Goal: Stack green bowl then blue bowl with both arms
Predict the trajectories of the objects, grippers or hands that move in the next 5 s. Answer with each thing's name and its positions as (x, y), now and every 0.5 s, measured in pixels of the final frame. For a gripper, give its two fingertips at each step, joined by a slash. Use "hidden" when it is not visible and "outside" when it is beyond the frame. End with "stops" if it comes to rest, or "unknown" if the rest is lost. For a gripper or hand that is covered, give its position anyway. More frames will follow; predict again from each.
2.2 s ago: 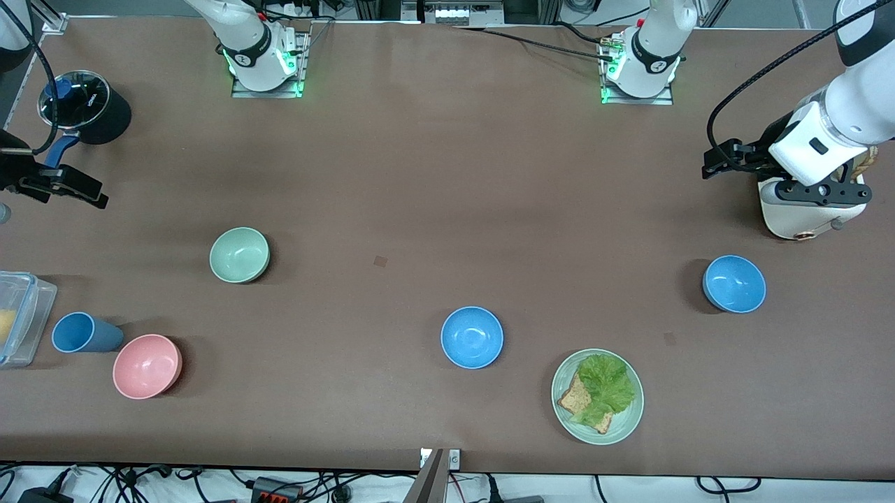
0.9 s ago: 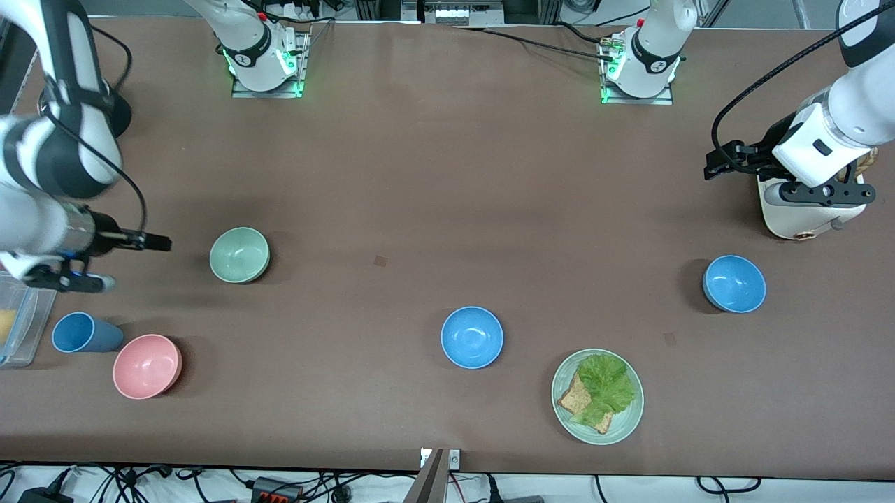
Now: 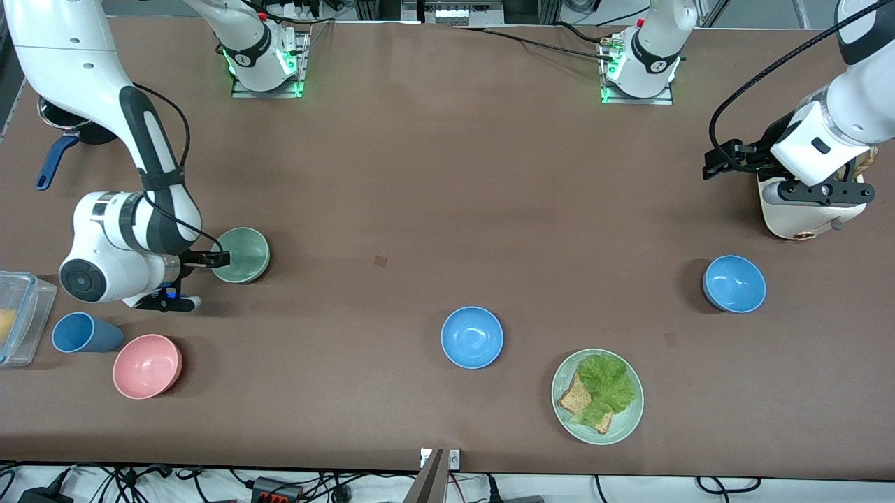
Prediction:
green bowl: (239, 256) (239, 256) (289, 257) (405, 230) (449, 223) stops
robot's left gripper: (706, 174)/(756, 177) (705, 174)/(756, 177) (705, 174)/(756, 177) (706, 175)/(757, 177) (712, 180)/(762, 181) (716, 193)/(765, 193) (723, 197)/(771, 200) (738, 222)/(782, 228) (739, 239)/(779, 245) (747, 256)/(786, 262) (752, 268)/(789, 273)
robot's right gripper: (192, 250)/(227, 252) (212, 250)/(225, 250) (259, 257)/(260, 257) (375, 233)/(377, 233) (420, 224)/(422, 224) (424, 220)/(435, 219) (332, 240)/(374, 245) (191, 268)/(234, 279) (122, 272)/(171, 279) (32, 247)/(86, 253) (36, 236)/(90, 241)

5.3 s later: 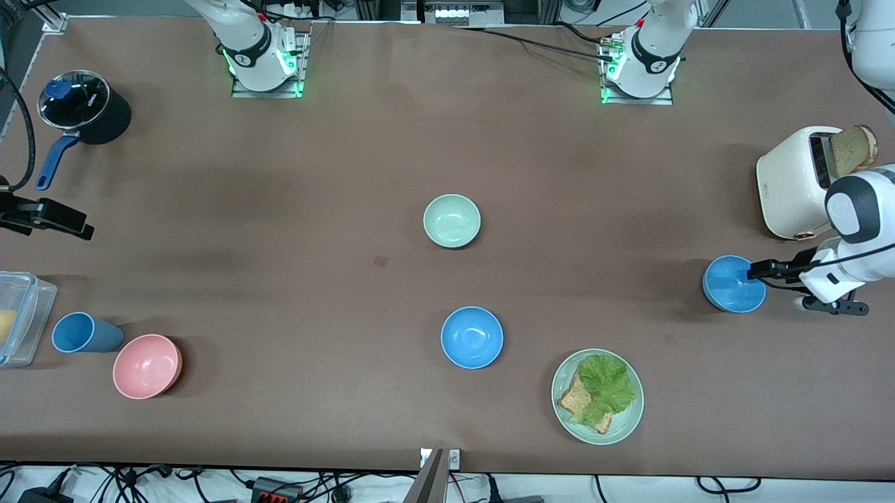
blue bowl: (733, 284) (733, 284) (733, 284) (726, 267) (716, 244) (707, 220) (608, 216) (505, 212) (464, 212) (456, 213) (451, 212)
robot's left gripper: (750, 276)/(786, 280) (746, 282)/(778, 285) (748, 283)/(766, 285) (750, 284)/(753, 285) (742, 270)/(744, 271) (729, 233)/(731, 234) (635, 219)/(637, 220) (519, 219)/(521, 219) (489, 219)/(491, 219) (482, 225)/(484, 225) (476, 221)/(478, 222)
robot's right gripper: (35, 228)/(89, 233) (54, 215)/(105, 219) (66, 203)/(115, 207) (58, 199)/(109, 203) stops

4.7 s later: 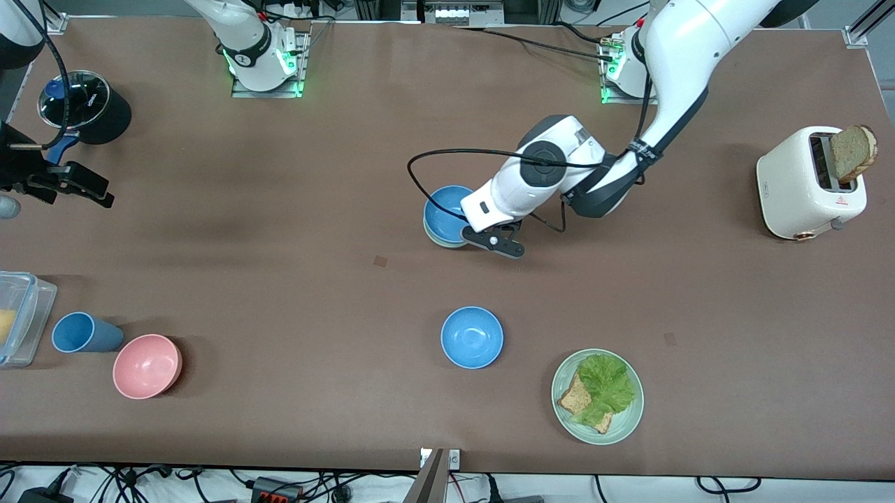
robot's left gripper: (480, 224)/(481, 225) (476, 221)/(478, 222) (472, 220)/(481, 223) (483, 228)/(500, 232) (507, 237)/(549, 241) (546, 234)/(591, 238) (601, 215)/(649, 213) (643, 180)/(694, 171) (649, 175)/(700, 165) (714, 178)/(768, 180) (708, 179)/(761, 179)

